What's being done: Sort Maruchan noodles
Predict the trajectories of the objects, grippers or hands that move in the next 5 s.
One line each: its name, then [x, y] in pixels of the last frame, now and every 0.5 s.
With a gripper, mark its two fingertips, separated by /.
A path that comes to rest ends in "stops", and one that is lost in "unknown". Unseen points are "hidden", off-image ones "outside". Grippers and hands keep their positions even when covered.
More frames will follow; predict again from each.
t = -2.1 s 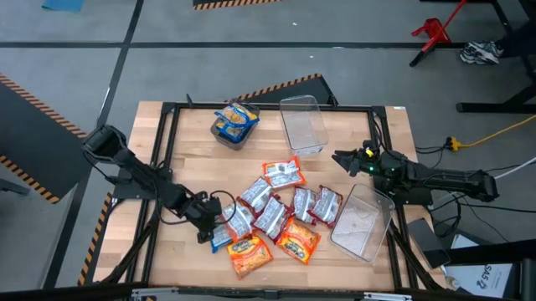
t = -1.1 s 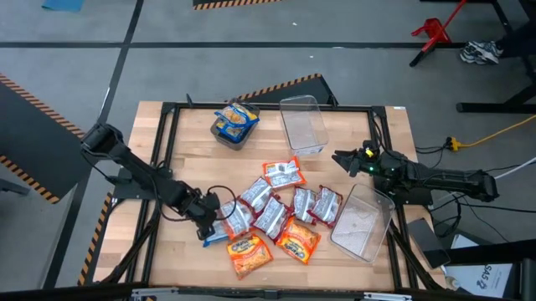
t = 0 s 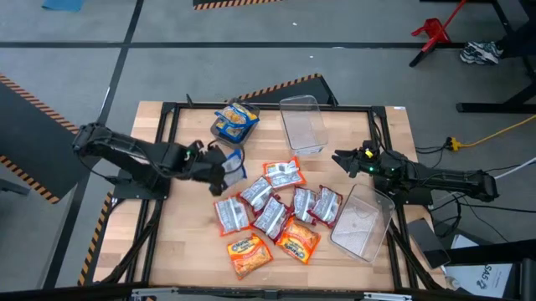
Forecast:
blue noodle packet: [231, 170] [227, 143] [224, 134] [225, 132] stops
robot's left gripper: [221, 165]/[221, 165] [223, 132]/[223, 132] [218, 127]/[218, 127] [218, 129]/[218, 129] [219, 125]/[219, 125] [230, 126]/[230, 126] [227, 120]/[227, 120] [230, 121]/[230, 120] [232, 126]/[233, 126] [227, 126]/[228, 125] [218, 130]/[218, 130]

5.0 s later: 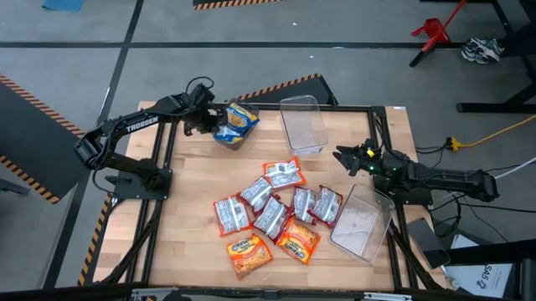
blue noodle packet: [228, 130] [222, 130] [218, 128] [215, 126] stops
robot's left gripper: [218, 130]/[218, 130] [211, 128]/[212, 128] [205, 123]/[209, 122] [202, 122]/[205, 122] [205, 124]/[207, 124] [203, 118]/[206, 118] [205, 105]/[212, 107] [221, 99]/[227, 102] [221, 112]/[228, 115] [224, 111]/[230, 112] [224, 100]/[230, 102]

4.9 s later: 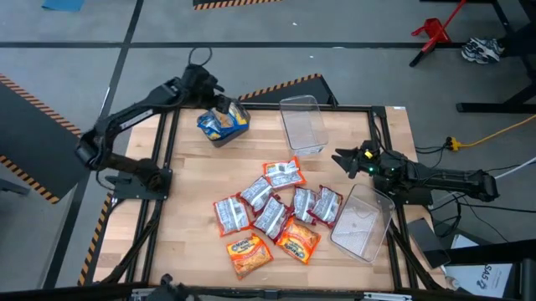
orange and white noodle packet: [232, 215] [232, 215] [232, 215] [232, 215] [232, 215] [232, 215] [232, 215] [232, 215] [233, 213] [233, 210] [238, 203]
robot's left gripper: [224, 101]/[230, 103] [221, 100]/[225, 102] [238, 131]/[237, 136] [240, 152]/[239, 159] [244, 166]/[245, 172] [223, 194]/[224, 200] [217, 199]/[217, 210] [217, 197]/[217, 211] [218, 198]/[219, 209] [220, 201]/[221, 201] [227, 198]/[227, 198]
robot's right gripper: [332, 156]/[336, 151] [325, 155]/[330, 146] [317, 167]/[322, 157] [322, 176]/[326, 165] [321, 182]/[325, 170] [321, 181]/[324, 170] [318, 180]/[322, 169] stops

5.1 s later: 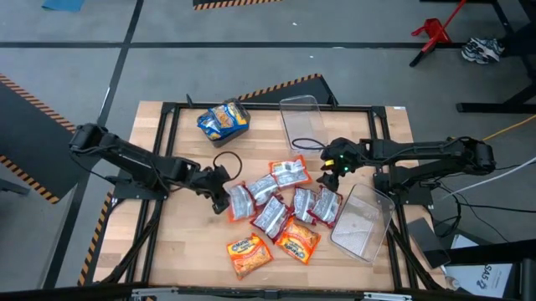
orange and white noodle packet: [240, 201] [248, 175] [256, 149] [265, 122] [279, 110] [291, 112] [294, 120] [293, 121] [294, 122] stops
robot's left gripper: [229, 195]/[229, 195] [234, 178]/[234, 178] [247, 141]/[247, 141] [258, 115]/[258, 115] [280, 98]/[280, 98] [295, 103]/[295, 103] [293, 110]/[293, 110] [288, 112]/[288, 112] [290, 107]/[293, 110] [298, 109]/[301, 111] [282, 62]/[286, 65]
robot's right gripper: [316, 180]/[321, 170] [309, 167]/[313, 155] [309, 145]/[315, 132] [330, 111]/[344, 102] [334, 107]/[348, 100] [338, 109]/[352, 103] [338, 109]/[352, 103] [338, 110]/[352, 103] [337, 111]/[351, 104] [329, 112]/[341, 103] [304, 127]/[311, 116]

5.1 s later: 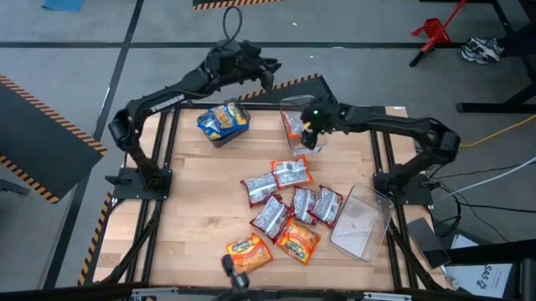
dark red noodle packet: [260, 189] [260, 189] [260, 189] [260, 189] [260, 189] [260, 189] [260, 189] [261, 189] [262, 189] [263, 186] [267, 175]
robot's left gripper: [277, 61]/[281, 64] [270, 69]/[274, 73] [269, 68]/[273, 72] [268, 67]/[272, 71] [267, 94]/[269, 98] [241, 173]/[239, 181] [250, 174]/[248, 186] [252, 177]/[251, 189] [250, 182]/[250, 191] [251, 185]/[251, 186] [265, 170]/[265, 171]
robot's right gripper: [301, 133]/[307, 122] [295, 136]/[299, 123] [294, 139]/[297, 126] [295, 132]/[297, 125] [304, 119]/[304, 116] [314, 132]/[318, 119] [316, 138]/[320, 121] [316, 138]/[320, 121] [316, 138]/[321, 121] [316, 138]/[321, 121] [324, 133]/[329, 116]

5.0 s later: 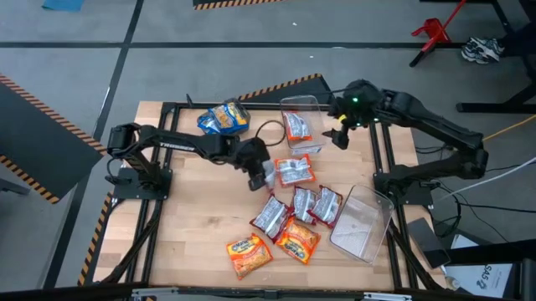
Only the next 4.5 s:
dark red noodle packet: [267, 175] [288, 165] [314, 173] [340, 181] [355, 200] [365, 218] [362, 223] [362, 217] [362, 214] [362, 224]
robot's left gripper: [265, 170]/[265, 171] [287, 158]/[287, 158] [313, 167]/[314, 167] [335, 179]/[335, 179] [364, 195]/[364, 195] [363, 216]/[364, 217] [356, 223]/[356, 223] [355, 207]/[356, 207] [353, 192]/[358, 196] [321, 193]/[324, 198]
robot's right gripper: [324, 133]/[329, 116] [340, 129]/[347, 115] [357, 122]/[366, 111] [363, 122]/[371, 109] [367, 128]/[376, 115] [375, 128]/[383, 115] [375, 127]/[384, 114] [375, 127]/[384, 114] [376, 133]/[385, 119] [378, 139]/[388, 124]

